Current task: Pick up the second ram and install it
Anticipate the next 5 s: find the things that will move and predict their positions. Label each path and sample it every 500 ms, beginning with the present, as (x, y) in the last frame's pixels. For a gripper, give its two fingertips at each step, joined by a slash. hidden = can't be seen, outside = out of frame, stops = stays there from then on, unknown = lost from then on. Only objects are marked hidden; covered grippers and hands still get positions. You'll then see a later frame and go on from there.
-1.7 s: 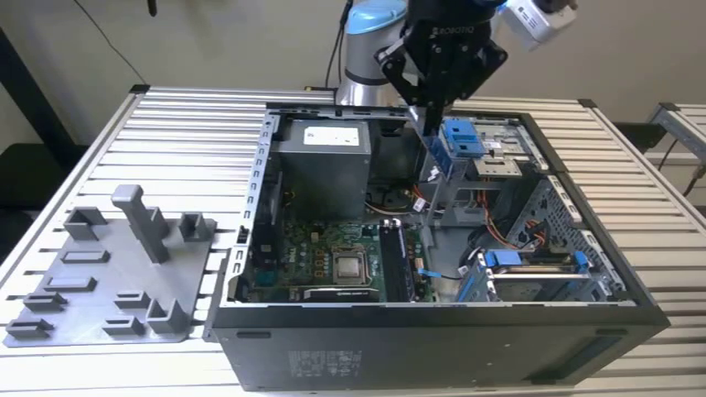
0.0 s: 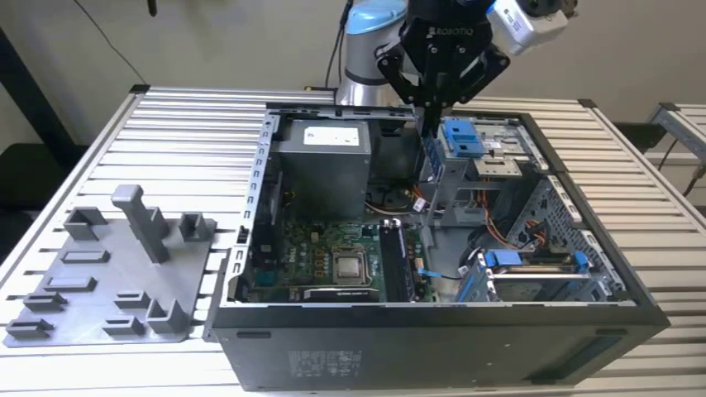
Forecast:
RAM stick with white label: (429, 140) (428, 141) (427, 143) (425, 144) (425, 146) (425, 147) (425, 148) (425, 150) (424, 153) (423, 156) (422, 159)
gripper: (428, 132)/(424, 132) (426, 132)/(423, 133) (425, 133)/(422, 133) (424, 135)/(421, 135) (424, 137)/(420, 137) (423, 138)/(420, 138) (423, 138)/(420, 138) (423, 140)/(419, 140) (422, 143)/(419, 143) (421, 146)/(418, 146) (420, 150)/(417, 150)

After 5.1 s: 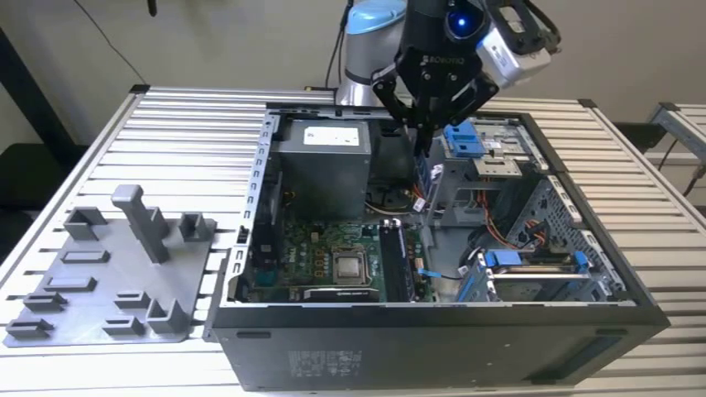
RAM stick with white label: (421, 160) (421, 164) (421, 167) (421, 171) (421, 174) (420, 177) (420, 180) (419, 183) (419, 185) (419, 188) (418, 192)
gripper: (420, 151)/(417, 151) (420, 154)/(417, 154) (420, 157)/(417, 157) (420, 160)/(417, 160) (420, 163)/(417, 163) (419, 166)/(416, 166) (419, 168)/(416, 169) (418, 171)/(415, 171) (417, 174)/(414, 174) (417, 176)/(414, 177) (416, 180)/(413, 180)

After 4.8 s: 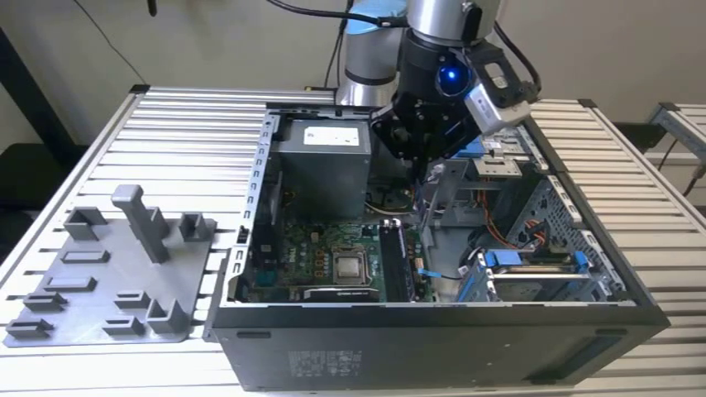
RAM stick with white label: (418, 191) (417, 194) (417, 198) (416, 203) (414, 207) (413, 211) (412, 216) (411, 220) (409, 224) (407, 227) (406, 231)
gripper: (416, 179)/(413, 179) (415, 181)/(413, 181) (415, 185)/(412, 185) (414, 190)/(411, 190) (413, 194)/(410, 194) (412, 198)/(409, 198) (411, 203)/(408, 203) (411, 206)/(408, 206) (409, 211)/(406, 212) (407, 215)/(404, 216) (403, 219)/(401, 219)

